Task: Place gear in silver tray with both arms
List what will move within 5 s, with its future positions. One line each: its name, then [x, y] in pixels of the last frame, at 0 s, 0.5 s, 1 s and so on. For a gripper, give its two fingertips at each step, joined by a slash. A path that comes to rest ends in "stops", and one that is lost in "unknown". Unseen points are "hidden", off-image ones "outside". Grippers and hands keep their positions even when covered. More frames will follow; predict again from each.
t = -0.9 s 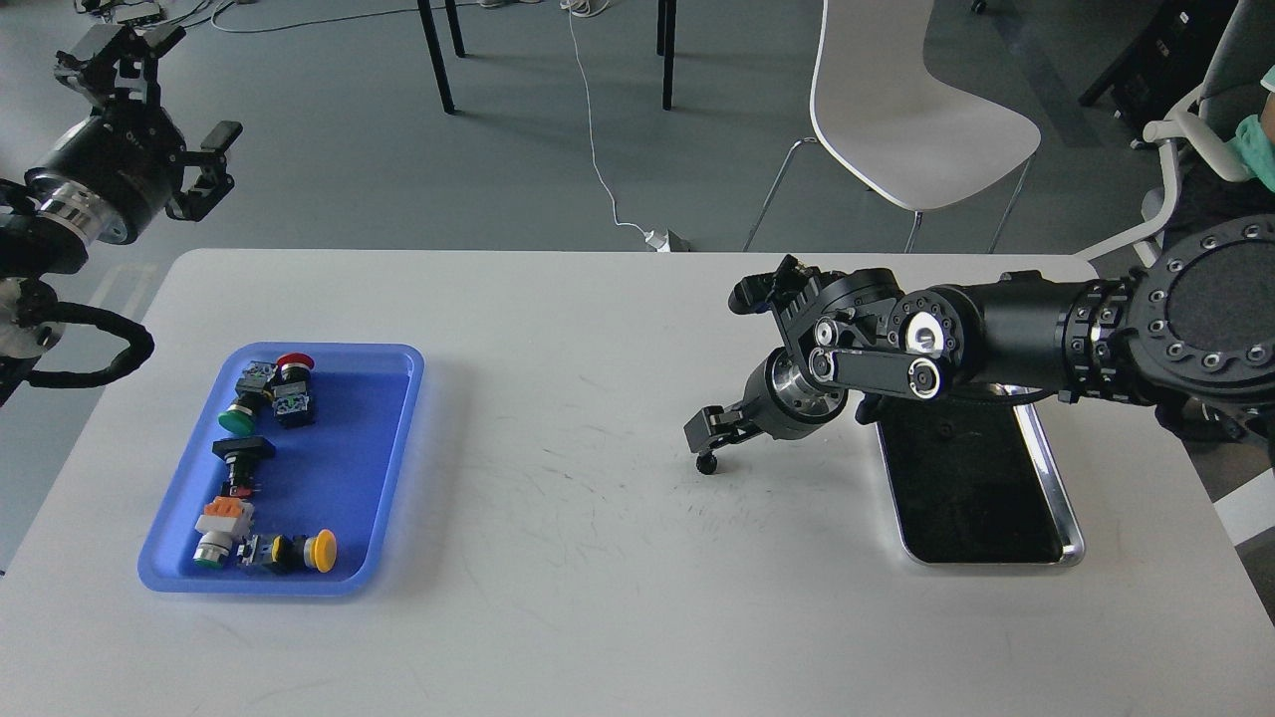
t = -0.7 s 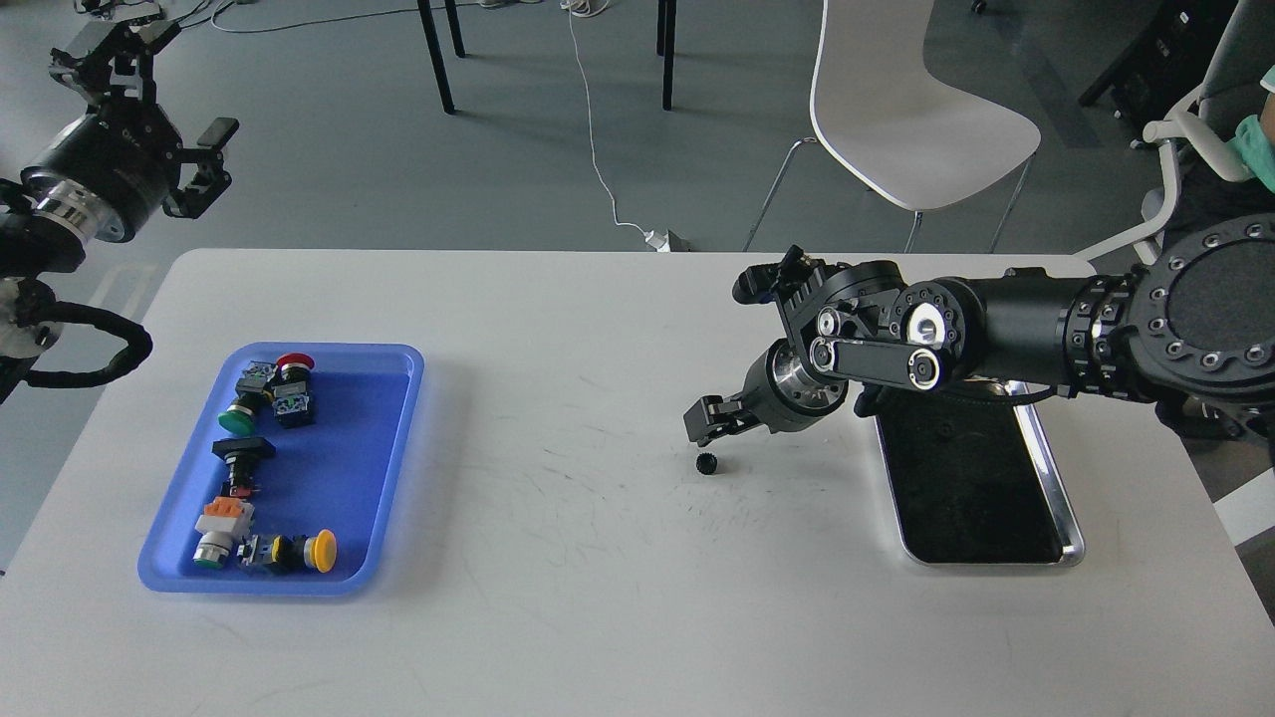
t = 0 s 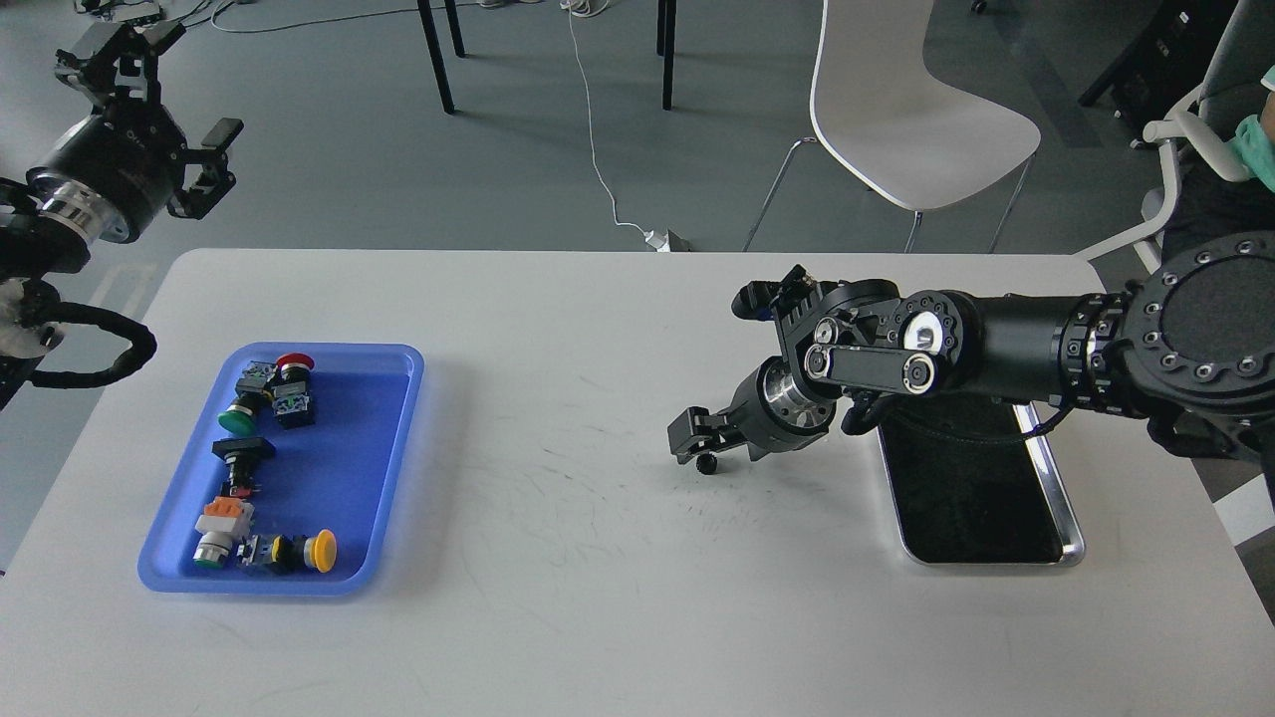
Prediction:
small black gear: [705, 464] [705, 464] [705, 464] [713, 461] [681, 422] [803, 382] [925, 432] [967, 475] stops
robot's left gripper: [167, 33]/[227, 120] [168, 33]/[228, 120] [169, 32]/[229, 119] [169, 31]/[229, 118] [168, 30]/[229, 117] [181, 35]/[240, 121] [204, 41]/[260, 126] [205, 42]/[261, 127] [208, 45]/[263, 130] [255, 84]/[309, 163] unknown
robot's right gripper: [685, 453]/[750, 452] [675, 460]/[730, 462] [698, 460]/[733, 461] [719, 458]/[721, 458] [695, 413]/[697, 413] [789, 392]/[791, 392] [953, 424]/[954, 424] [939, 477]/[1015, 487] [853, 298]/[911, 341] [974, 79]/[921, 164] unknown

